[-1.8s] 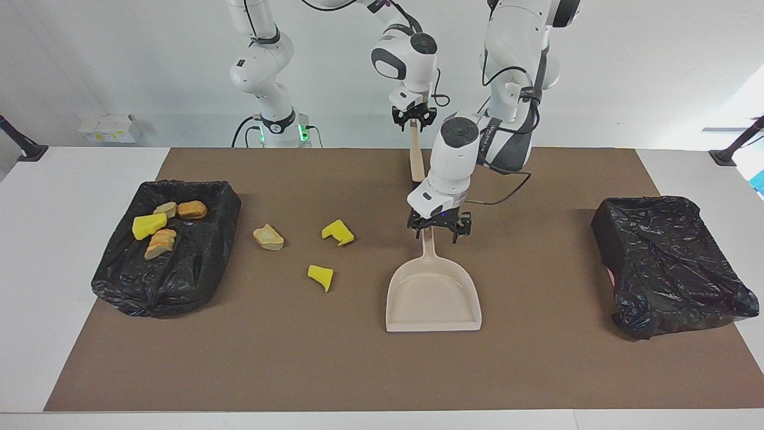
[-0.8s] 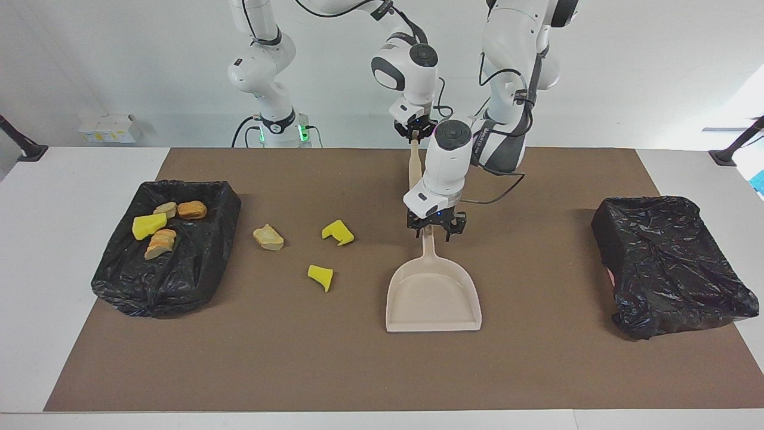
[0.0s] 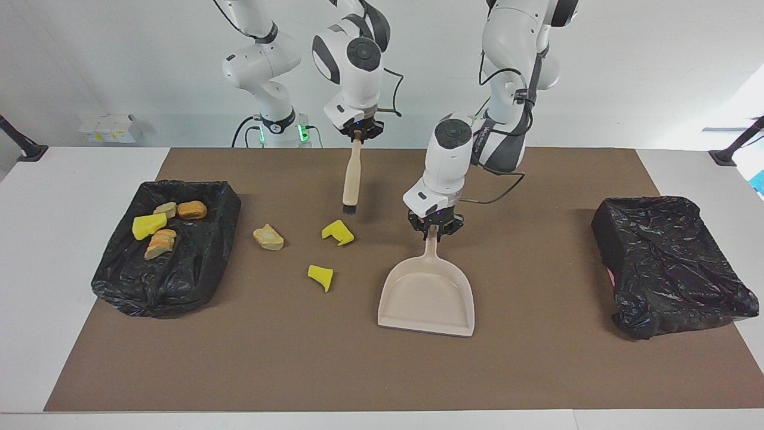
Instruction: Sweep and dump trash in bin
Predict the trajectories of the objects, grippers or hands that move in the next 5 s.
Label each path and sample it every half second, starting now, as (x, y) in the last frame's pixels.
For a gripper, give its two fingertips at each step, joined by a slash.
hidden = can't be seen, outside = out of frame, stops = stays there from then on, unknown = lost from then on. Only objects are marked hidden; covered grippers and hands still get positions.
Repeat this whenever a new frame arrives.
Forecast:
beige dustpan: (427, 291) (424, 281) (429, 266) (432, 256) (425, 243) (414, 233) stops
beige hand brush: (352, 176) (290, 206) (247, 229) (266, 241) (322, 240) (335, 238) (293, 240) (273, 236) (285, 242) (317, 246) (366, 243)
piece of bread: (269, 238) (269, 238) (268, 238) (276, 236) (310, 223) (309, 225) (309, 225) (309, 225) (310, 225) (316, 226) (323, 228)
yellow sponge piece: (338, 232) (338, 232) (338, 232) (338, 232) (338, 232) (338, 232) (338, 232) (338, 232) (338, 232) (345, 232) (364, 233)
yellow sponge piece: (321, 277) (321, 277) (321, 277) (325, 277) (342, 277) (350, 278) (350, 278) (350, 278) (350, 278) (355, 279) (375, 276)
robot's left gripper: (426, 239)/(437, 240) (438, 229)/(449, 233) (460, 219)/(470, 226) (473, 216)/(481, 224) (470, 213)/(475, 221) (459, 206)/(464, 214) stops
robot's right gripper: (354, 140)/(363, 141) (291, 170)/(299, 172) (249, 190)/(258, 192) (264, 205)/(273, 206) (319, 203)/(327, 203) (329, 197)/(339, 197) (292, 197)/(301, 198) (276, 196)/(285, 197) (287, 205)/(296, 206) (317, 211)/(325, 212) (365, 213)/(373, 213)

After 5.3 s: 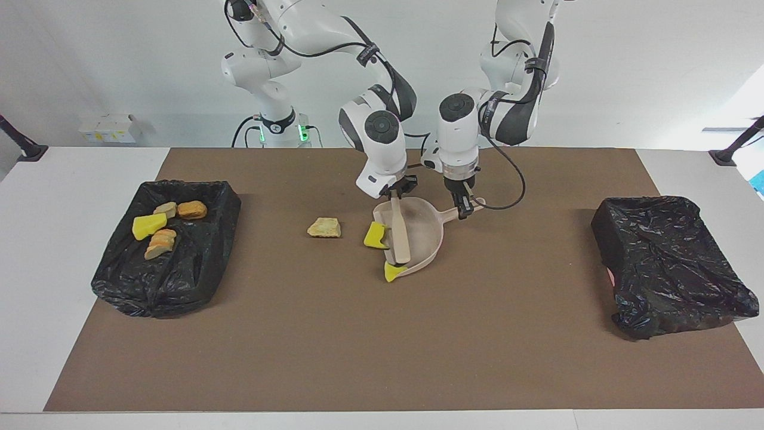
beige dustpan: (412, 233) (412, 233) (412, 233) (411, 231) (410, 228) (409, 228) (412, 227) (416, 229) (428, 233) (445, 240) (495, 244)
beige hand brush: (400, 232) (379, 218) (325, 212) (295, 211) (317, 218) (376, 216) (385, 213) (356, 199) (351, 193) (360, 189) (386, 186)
piece of bread: (323, 228) (323, 228) (323, 228) (323, 228) (337, 225) (393, 213) (406, 210) (411, 213) (422, 217) (440, 222) (486, 224)
yellow sponge piece: (376, 235) (376, 235) (376, 235) (375, 235) (375, 234) (403, 233) (416, 232) (422, 234) (434, 238) (453, 244) (503, 246)
yellow sponge piece: (394, 271) (413, 258) (419, 254) (418, 253) (416, 250) (415, 250) (416, 251) (421, 252) (434, 257) (454, 264) (508, 267)
robot's left gripper: (459, 210)/(462, 219) (459, 211)/(463, 219) (459, 211)/(463, 219) (458, 211)/(462, 219) (456, 209)/(459, 217) (456, 209)/(459, 217) (458, 210)/(461, 218) (464, 213)/(466, 221) (471, 216)/(474, 225) (493, 220)/(497, 229) (548, 220)/(554, 228)
robot's right gripper: (390, 198)/(398, 197) (374, 177)/(382, 174) (319, 174)/(327, 174) (297, 171)/(305, 173) (315, 184)/(323, 185) (367, 184)/(375, 183) (377, 179)/(385, 177) (341, 163)/(350, 161) (333, 155)/(342, 154) (342, 155)/(351, 154) (378, 155)/(386, 154)

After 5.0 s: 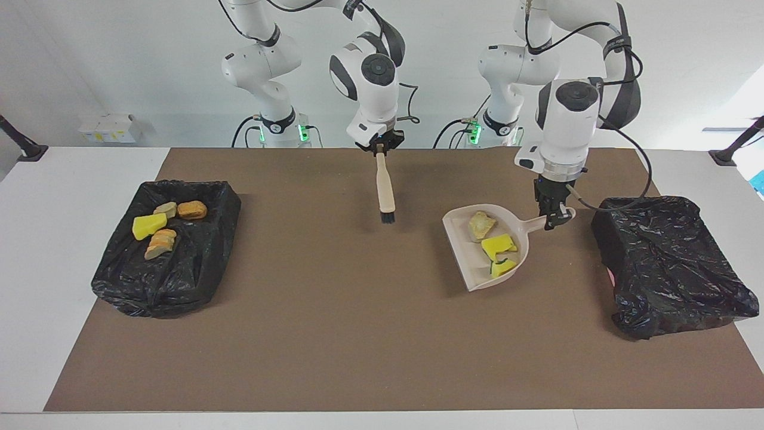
beige dustpan: (489, 244) (554, 242) (623, 233) (678, 224) (704, 219) (714, 217) (717, 221) (728, 211) (738, 202) (736, 196) (696, 209)
beige hand brush: (384, 186) (411, 188) (420, 187) stops
piece of bread: (481, 225) (539, 224) (604, 216) (655, 208) (673, 203) (674, 202) (651, 221) (630, 221) (627, 221) (627, 221) hidden
yellow sponge piece: (498, 246) (562, 244) (632, 235) (686, 226) (706, 219) (710, 217) (693, 227) (680, 239) (681, 239) (681, 240) hidden
yellow sponge piece: (503, 268) (573, 267) (648, 257) (702, 248) (719, 242) (721, 241) (715, 245) (720, 238) (716, 235) (704, 242) hidden
robot's left gripper: (543, 220)/(548, 229) (609, 216)/(617, 225) (676, 202)/(687, 210) (748, 189)/(760, 197) outside outside outside outside outside outside outside
robot's right gripper: (375, 155)/(383, 154) (407, 158)/(415, 157) (411, 158)/(419, 157) (407, 156)/(428, 154) (394, 160)/(424, 158) (334, 175)/(370, 171) (253, 186)/(294, 179) (176, 170)/(220, 170) (175, 158)/(216, 160) stops

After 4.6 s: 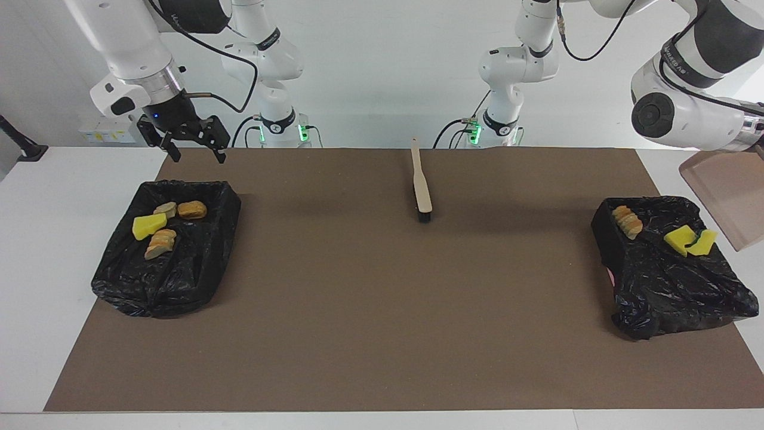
beige dustpan: (735, 195) (687, 213) (623, 237) (562, 264) (505, 283) (465, 289) (442, 290) (437, 294) stops
robot's left gripper: outside (755, 154)/outside (680, 185)/(691, 194) (599, 207)/(612, 214) (510, 227)/(523, 230) (453, 232)/(465, 233) (425, 234)/(436, 233) (421, 242)/(432, 241) (422, 243)/(433, 242) (416, 242)/(441, 240) (451, 232)/(486, 232)

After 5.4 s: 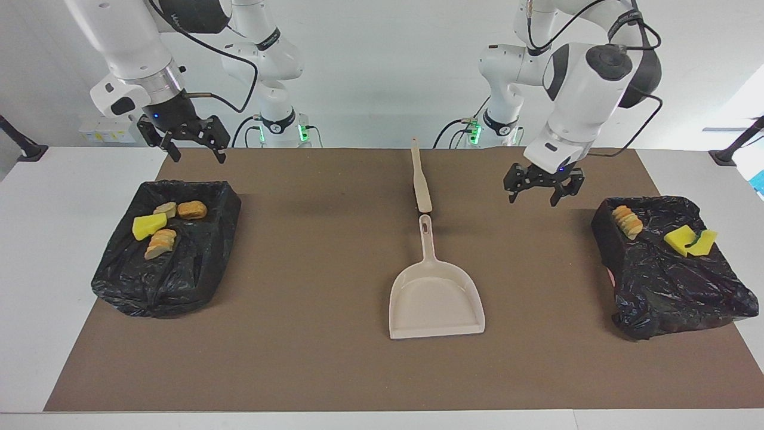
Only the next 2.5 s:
robot's left gripper: (511, 202)/(550, 205) (561, 171)/(602, 174) (595, 140)/(639, 143) (603, 137)/(648, 141) stops

